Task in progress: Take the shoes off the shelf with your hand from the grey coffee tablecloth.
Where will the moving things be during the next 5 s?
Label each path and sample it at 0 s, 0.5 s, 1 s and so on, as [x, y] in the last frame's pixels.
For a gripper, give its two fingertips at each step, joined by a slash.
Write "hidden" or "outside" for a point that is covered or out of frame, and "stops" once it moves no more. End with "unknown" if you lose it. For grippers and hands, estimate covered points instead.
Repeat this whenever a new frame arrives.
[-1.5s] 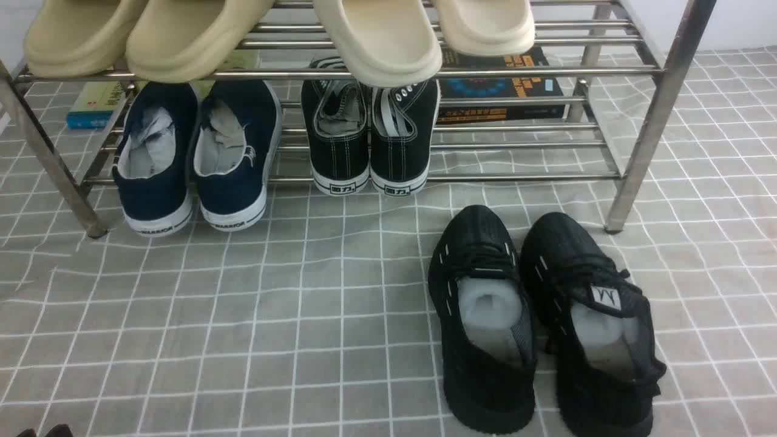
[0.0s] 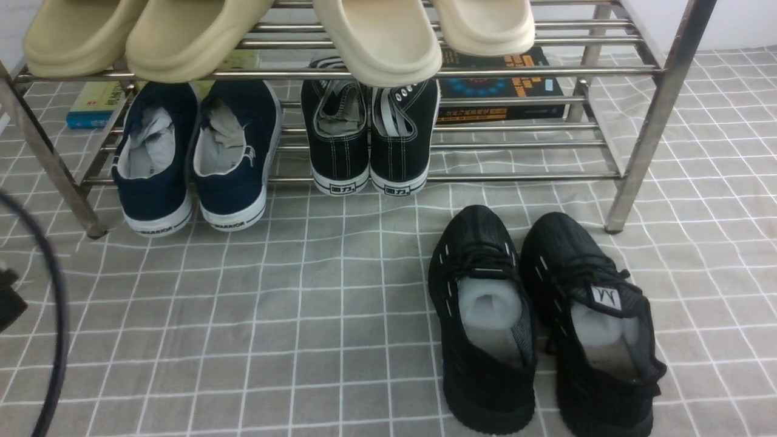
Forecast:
navy slip-on shoe: [158, 149] [158, 149] [152, 159] [139, 184] [112, 246] [114, 297] [107, 330] stops
navy slip-on shoe: [237, 147] [237, 147] [237, 147] [237, 147] [237, 147] [237, 147] [237, 147] [237, 147] [237, 147] [236, 170] [231, 224]
robot's left gripper: [6, 300]/[9, 298] [41, 198]/[87, 171] [96, 190]/[138, 167] [113, 195]/[118, 193] [43, 292]/[48, 290] [49, 365]/[54, 363] [31, 379]/[40, 375] [46, 273]/[106, 248] [167, 195]/[206, 165] [198, 200]/[201, 198] [187, 268]/[190, 267]

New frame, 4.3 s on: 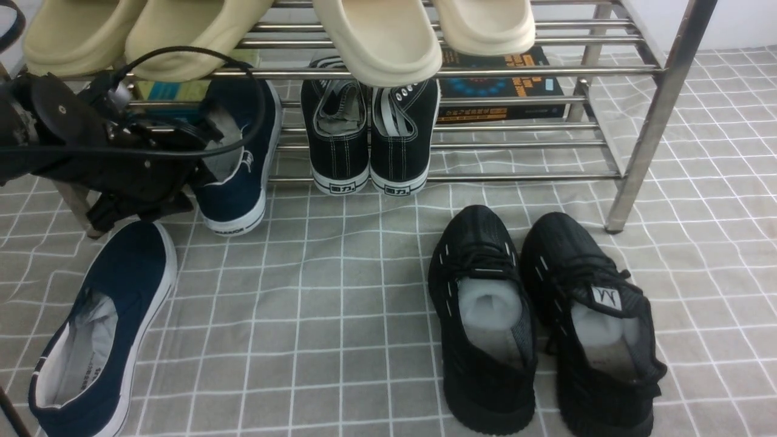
navy slip-on shoe: [236, 152] [236, 197] [223, 266] [211, 305] [203, 329] stops
robot's left gripper: [188, 200]/[210, 182] [184, 233]/[187, 231] [154, 320]/[158, 318] [138, 391]/[142, 389] [116, 400]/[143, 387] [75, 425]/[79, 424] [127, 373]/[127, 373] [108, 356]/[110, 356] [54, 416]/[58, 415] outside outside

